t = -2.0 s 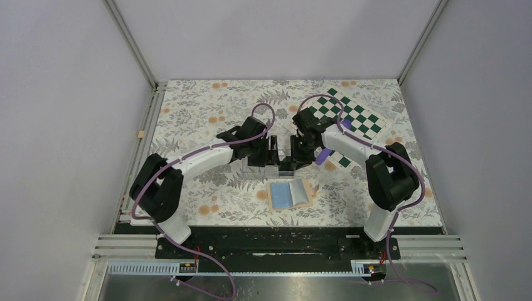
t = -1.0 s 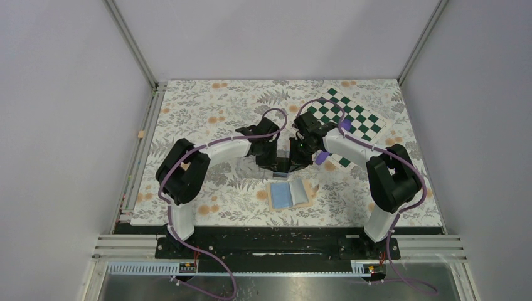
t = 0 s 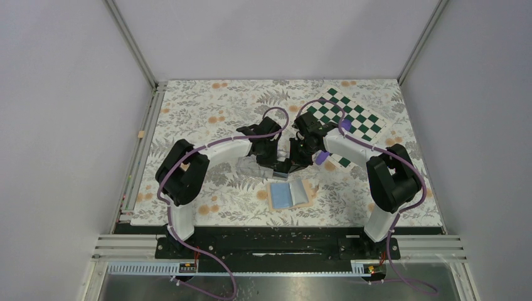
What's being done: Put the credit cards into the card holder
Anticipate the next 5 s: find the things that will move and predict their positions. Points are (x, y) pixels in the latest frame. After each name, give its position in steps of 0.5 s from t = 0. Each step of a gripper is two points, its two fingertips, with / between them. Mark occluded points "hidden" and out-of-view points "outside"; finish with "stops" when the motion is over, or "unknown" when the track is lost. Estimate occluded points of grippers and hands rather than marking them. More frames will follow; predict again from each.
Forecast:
black credit card: (282, 166) (282, 165) (283, 163) (276, 146) (263, 162) (269, 167) (270, 167) (273, 168) (296, 170) (305, 180) (305, 181)
robot's left gripper: (275, 167)/(276, 167) (280, 163)/(283, 163) (281, 165)/(281, 165) (273, 147)/(274, 147) (260, 165)/(260, 165) (266, 169)/(266, 169) (266, 169)/(266, 169) (266, 171)/(267, 169) (263, 174)/(266, 173) (266, 184)/(270, 183) (271, 179)/(275, 179)
robot's right gripper: (288, 171)/(289, 171) (287, 171)/(288, 171) (287, 171)/(288, 171) (281, 158)/(297, 160) (285, 164)/(295, 167) (281, 164)/(282, 168) (273, 170)/(274, 172) (271, 171)/(271, 171) (301, 174)/(301, 174) (306, 182)/(306, 182) (307, 183)/(307, 183)

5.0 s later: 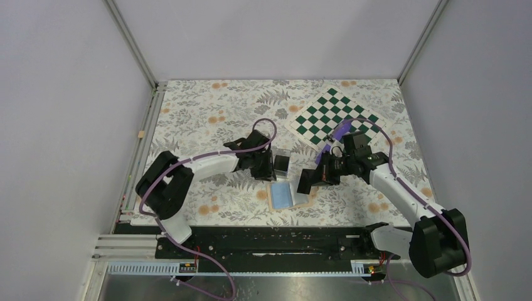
black credit card: (305, 181) (305, 185) (302, 185) (298, 185) (294, 185) (294, 193) (293, 198) (294, 199) (294, 200) (290, 201) (289, 202)
black credit card: (281, 163) (285, 154) (286, 151) stops
clear plastic box: (264, 160) (270, 151) (271, 147) stops
tan card holder with blue sleeves: (289, 195) (289, 195) (290, 195) (290, 195) (292, 196) (294, 197) (295, 199) (296, 200) (298, 201) stops
robot's left gripper: (272, 179)/(275, 179) (277, 171)/(280, 170) (279, 168)/(285, 167) (264, 187)/(271, 186) (271, 193)/(273, 192) (272, 193)/(274, 193) (273, 194)/(274, 194) (274, 195)/(275, 195) (277, 197)/(277, 197) (277, 197)/(278, 197) (269, 194)/(274, 192)
robot's right gripper: (307, 183)/(307, 183) (306, 187)/(306, 187) (304, 185)/(304, 185) (299, 187)/(299, 187) (294, 186)/(294, 186) (296, 195)/(296, 195) (295, 200)/(295, 200) (296, 202)/(301, 203) (295, 202)/(302, 203) (288, 202)/(295, 203) (287, 202)/(298, 204)

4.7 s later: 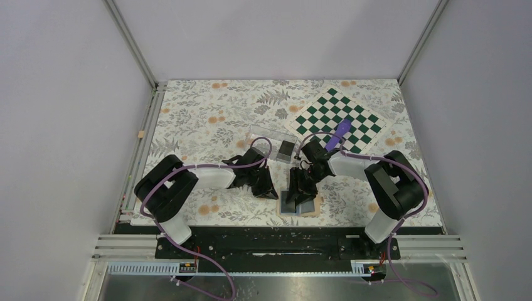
tan card holder with blue sleeves: (298, 203) (300, 204) (300, 204) (300, 204) (300, 204) (300, 204) (300, 204) (297, 203) (293, 203) (290, 203) (288, 203)
robot's left gripper: (277, 197)/(278, 197) (269, 189)/(277, 188) (281, 195)/(288, 193) (283, 198)/(289, 196) (286, 198)/(290, 196) (284, 201)/(289, 199) (288, 200)/(291, 199) (292, 199)/(292, 198) (281, 198)/(281, 198) (279, 195)/(279, 195) (281, 196)/(289, 196)
robot's right gripper: (287, 202)/(295, 204) (290, 201)/(302, 203) (298, 204)/(302, 204) (301, 207)/(302, 207) (301, 207)/(302, 207) (301, 207)/(302, 208) (301, 208)/(302, 208) (301, 208)/(302, 208) (296, 203)/(302, 204) (295, 201)/(304, 201) (297, 193)/(309, 193)

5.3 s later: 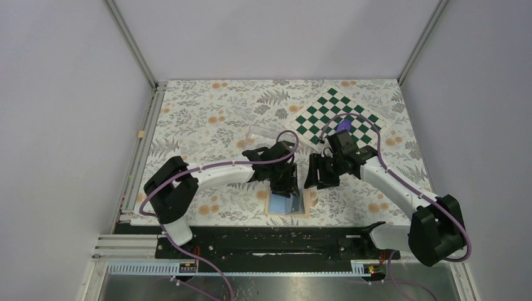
robot's left gripper: (291, 196)/(299, 195) (302, 201)/(310, 199) (295, 179)/(302, 177) (279, 142)/(287, 140) (275, 151)/(281, 150) (277, 153)/(280, 152) (279, 152)/(279, 152) (279, 152)/(279, 152) (280, 152)/(280, 152) stops
robot's right gripper: (305, 187)/(316, 187) (306, 186)/(320, 187) (302, 176)/(316, 178) (293, 154)/(306, 157) (291, 152)/(298, 154) (293, 153)/(293, 153) stops

